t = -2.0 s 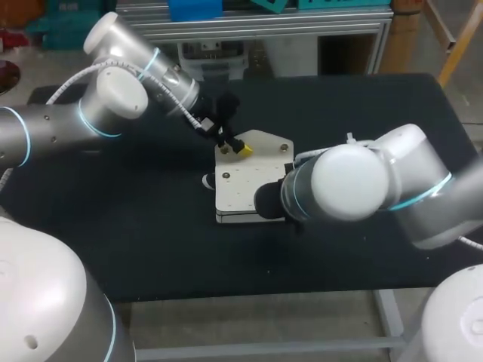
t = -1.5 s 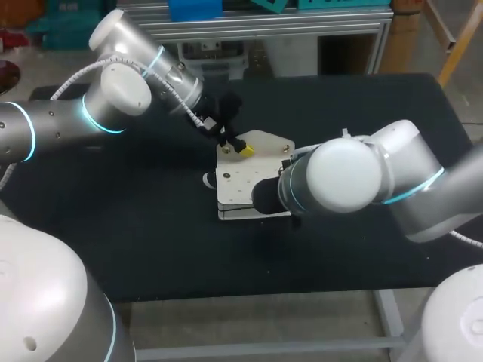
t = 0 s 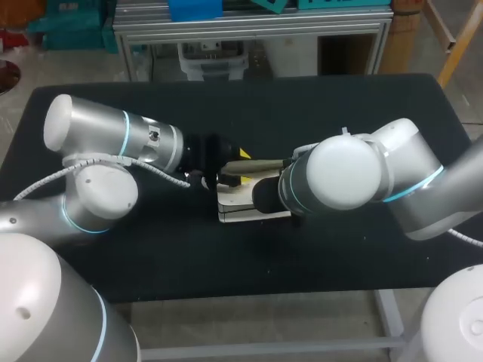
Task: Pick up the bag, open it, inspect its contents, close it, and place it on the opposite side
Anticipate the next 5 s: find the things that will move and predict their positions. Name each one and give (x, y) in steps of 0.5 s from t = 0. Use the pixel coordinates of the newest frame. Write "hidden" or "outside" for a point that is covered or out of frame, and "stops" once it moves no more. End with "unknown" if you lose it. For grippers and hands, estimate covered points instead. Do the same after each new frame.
robot's left gripper: (245, 168) (245, 162) (245, 184) (245, 178) (243, 179) (242, 187) (236, 170) (236, 174) (238, 170) (232, 164) (219, 161)
robot's right gripper: (283, 195) (283, 195) (283, 196) (283, 195) (283, 195) (282, 195) (282, 195) (282, 195) (281, 195) (281, 186) (293, 163)

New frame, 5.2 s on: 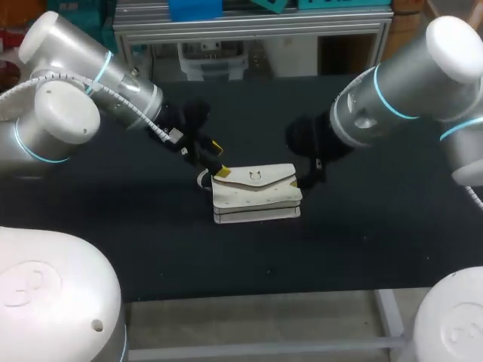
robot's left gripper: (220, 159) (221, 154) (210, 140) (206, 140) (208, 148) (206, 162) (212, 171) (213, 174) (212, 177) (216, 176) (217, 180)
robot's right gripper: (295, 162) (296, 150) (303, 122) (313, 123) (307, 132) (307, 151) (304, 164) (297, 177) (296, 173) (289, 168) (287, 178)

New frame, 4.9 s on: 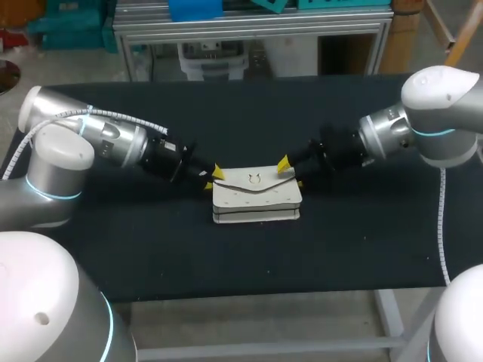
white handbag: (256, 195) (257, 193) (260, 192) (261, 194) (261, 194) (262, 192) (262, 190) stops
robot's left gripper: (217, 179) (218, 180) (220, 181) (223, 177) (222, 182) (224, 184) (224, 181) (225, 178) (224, 180) (228, 176) (225, 173)
robot's right gripper: (287, 176) (291, 177) (293, 173) (294, 174) (295, 172) (295, 179) (296, 174) (295, 172) (297, 177) (297, 171) (297, 167)

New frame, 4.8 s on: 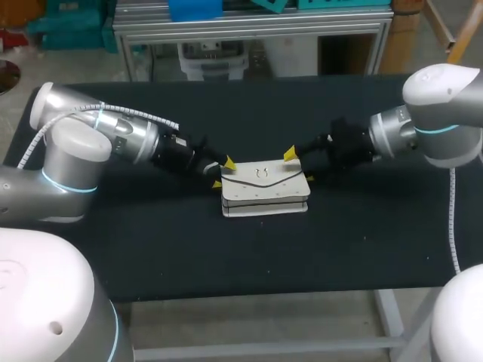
robot's left gripper: (226, 174) (225, 176) (226, 174) (227, 174) (228, 175) (227, 176) (229, 176) (229, 176) (227, 176) (225, 174) (216, 171)
robot's right gripper: (297, 168) (295, 173) (295, 169) (297, 169) (296, 170) (299, 174) (297, 173) (297, 170) (297, 171) (298, 173) (299, 179)

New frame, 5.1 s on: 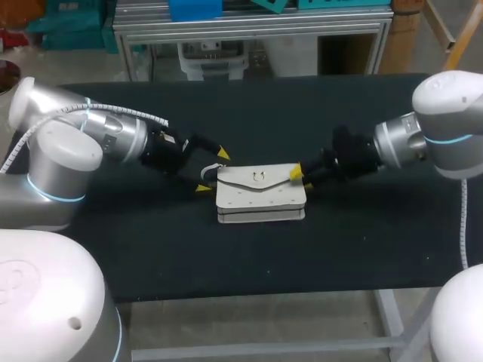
white handbag: (260, 193) (259, 195) (259, 195) (265, 193) (283, 185) (294, 180) (319, 168) (352, 153) (376, 143) (401, 131) (414, 124)
robot's left gripper: (213, 170) (205, 169) (204, 171) (197, 171) (178, 161) (174, 154) (159, 144) (137, 134) (130, 131) (135, 132) (140, 132)
robot's right gripper: (299, 181) (300, 188) (303, 192) (302, 195) (332, 175) (339, 172) (361, 157) (397, 142) (419, 126) (444, 115) (463, 110)

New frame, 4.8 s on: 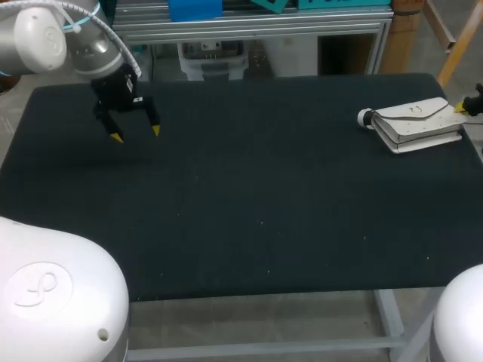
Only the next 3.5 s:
robot's left gripper: (137, 131) (141, 130) (139, 130) (141, 130) (144, 133) (147, 134) (145, 135) (143, 137)
robot's right gripper: (461, 110) (455, 110) (455, 113) (462, 112) (460, 110) (446, 112) (448, 112) (451, 107)

